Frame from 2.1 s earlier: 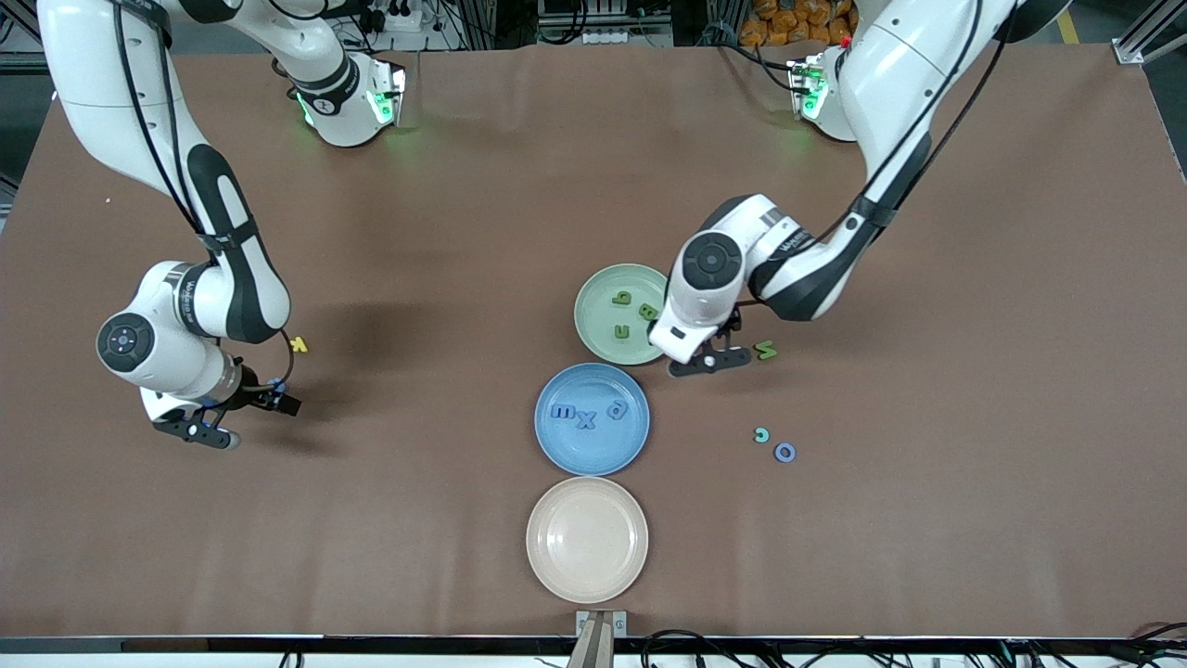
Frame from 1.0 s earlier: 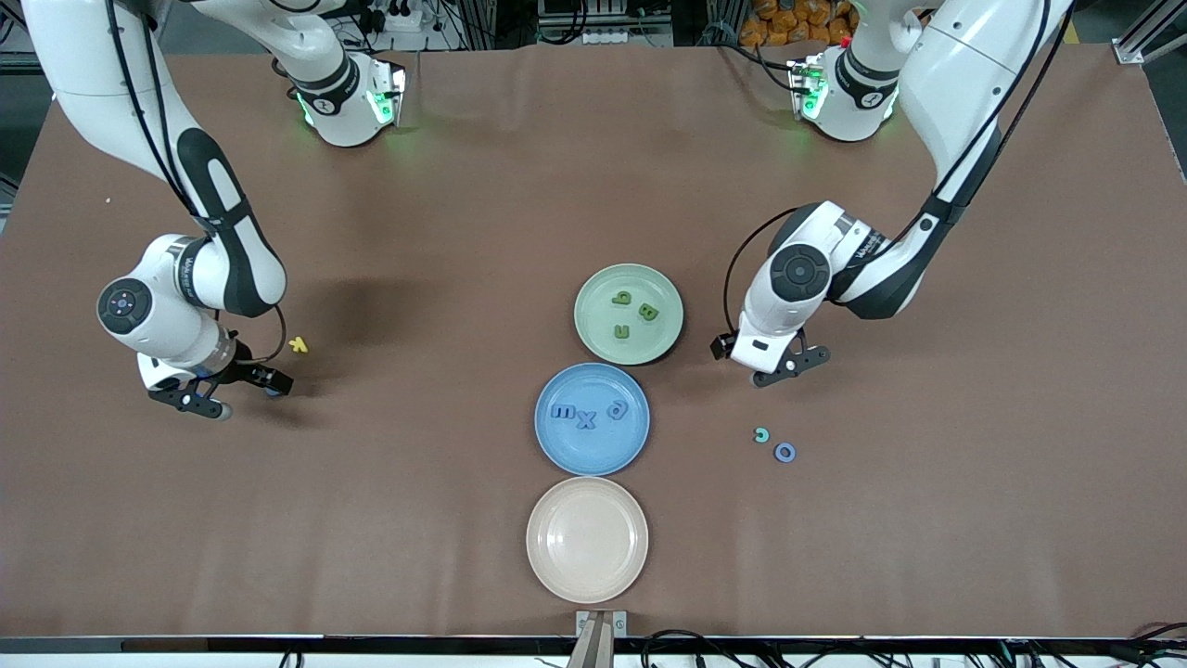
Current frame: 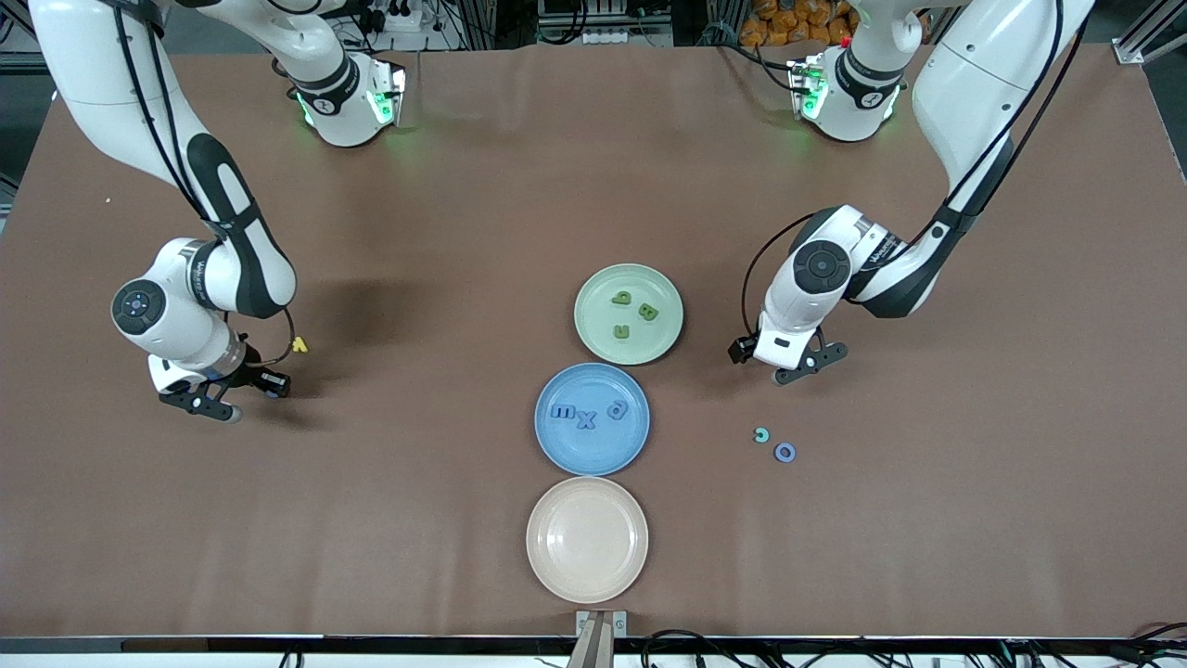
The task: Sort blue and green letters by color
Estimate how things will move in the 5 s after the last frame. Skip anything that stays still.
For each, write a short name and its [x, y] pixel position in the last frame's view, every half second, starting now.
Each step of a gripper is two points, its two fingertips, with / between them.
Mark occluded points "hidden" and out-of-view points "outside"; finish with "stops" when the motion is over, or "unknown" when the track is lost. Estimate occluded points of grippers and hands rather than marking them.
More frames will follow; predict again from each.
blue letter G: hidden [210, 412] [269, 412] [357, 412] [437, 410] [484, 406] [524, 416] [564, 432] stops
robot's left gripper: [743, 359]/[784, 340] [745, 361]/[787, 342] [754, 362]/[776, 350] [755, 361]/[770, 353] [734, 374]/[749, 366] [681, 359]/[696, 351] [639, 338]/[655, 331] [629, 326]/[671, 309] [701, 379]/[744, 355] [770, 395]/[816, 371] [786, 343]/[836, 325]
robot's right gripper: [267, 387]/[283, 391] [262, 398]/[279, 403] [324, 415]/[339, 422] [421, 411]/[436, 419] [506, 418]/[521, 425] [542, 425]/[558, 430] [529, 415]/[567, 433] [465, 437]/[509, 451] [347, 460]/[394, 471] [245, 462]/[295, 471] [159, 445]/[214, 451]

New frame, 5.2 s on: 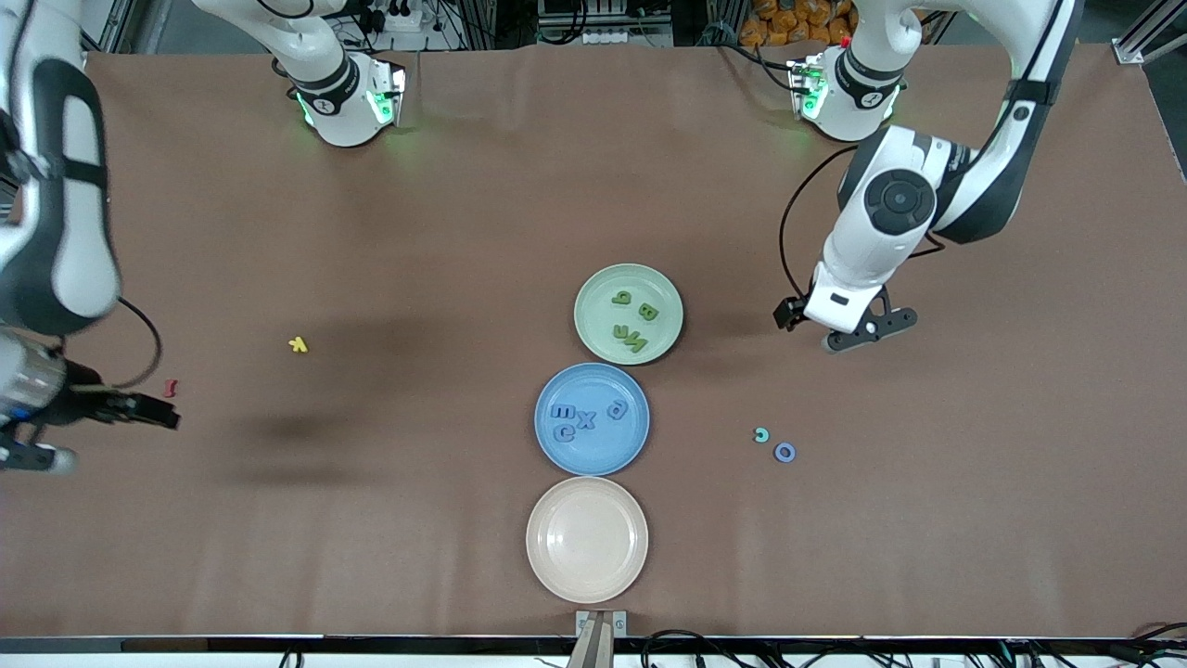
robot's left gripper: [789, 326]/[839, 309] [819, 319]/[873, 305] [864, 319]/[925, 307] [924, 306]/[991, 296] [965, 266]/[1041, 264] [979, 252]/[1058, 249] stops
robot's right gripper: [114, 414]/[172, 419] [67, 347]/[128, 353] [87, 298]/[150, 308] [66, 276]/[136, 287] [20, 253]/[96, 262] [37, 251]/[113, 257] [64, 249]/[138, 254] [80, 251]/[154, 249] [88, 242]/[161, 240] stops

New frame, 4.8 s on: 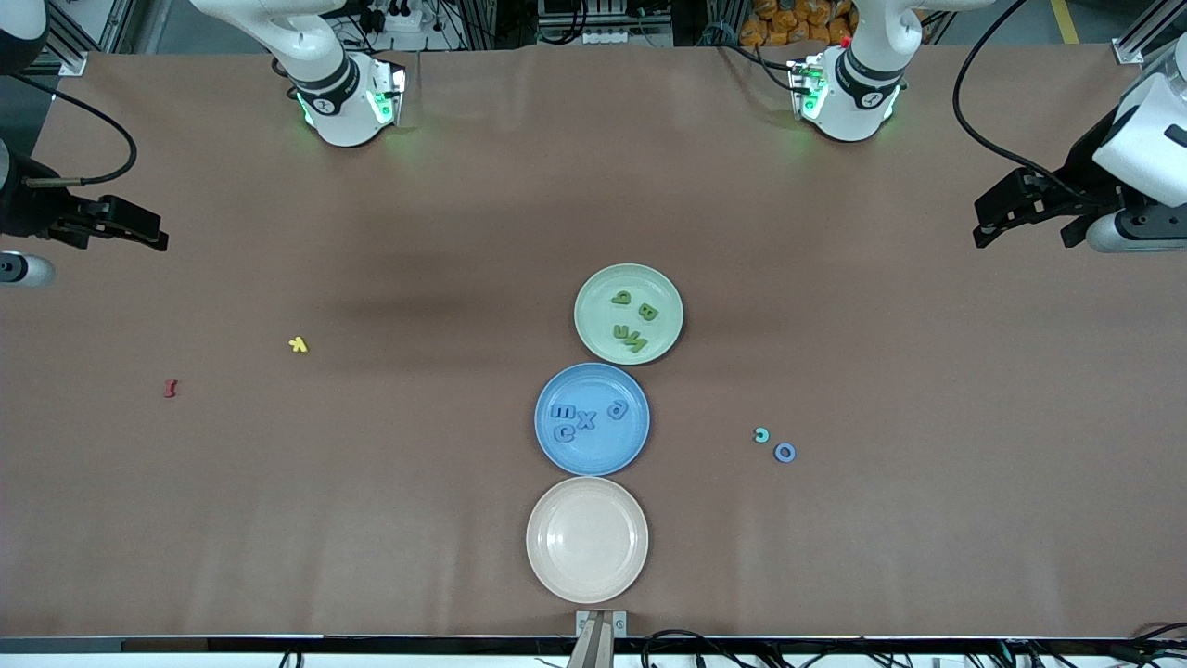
robot's right gripper: [91, 241]/[164, 243] [93, 241]/[165, 243] [92, 241]/[164, 243] [91, 241]/[164, 243] [87, 241]/[159, 244] [72, 240]/[144, 244] stops

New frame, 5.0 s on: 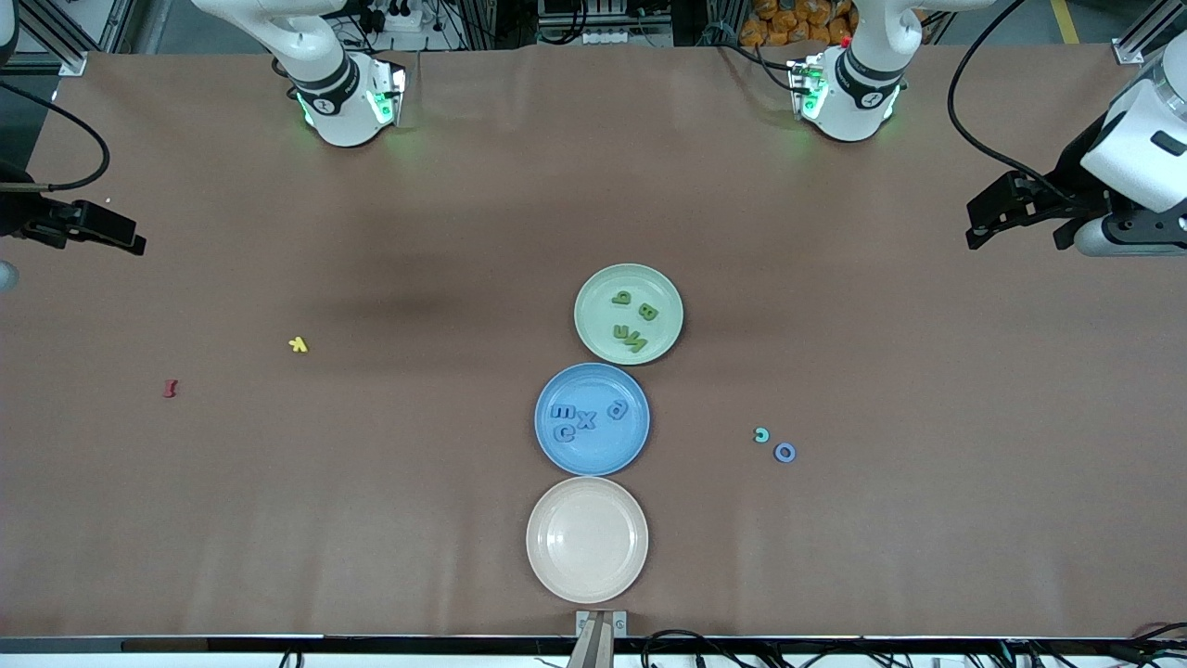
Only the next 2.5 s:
robot's left gripper: [972, 244]/[1051, 243] [970, 248]/[1050, 247] [950, 252]/[1032, 255] [947, 252]/[1028, 256] [970, 257]/[1050, 257] [983, 259]/[1064, 258]

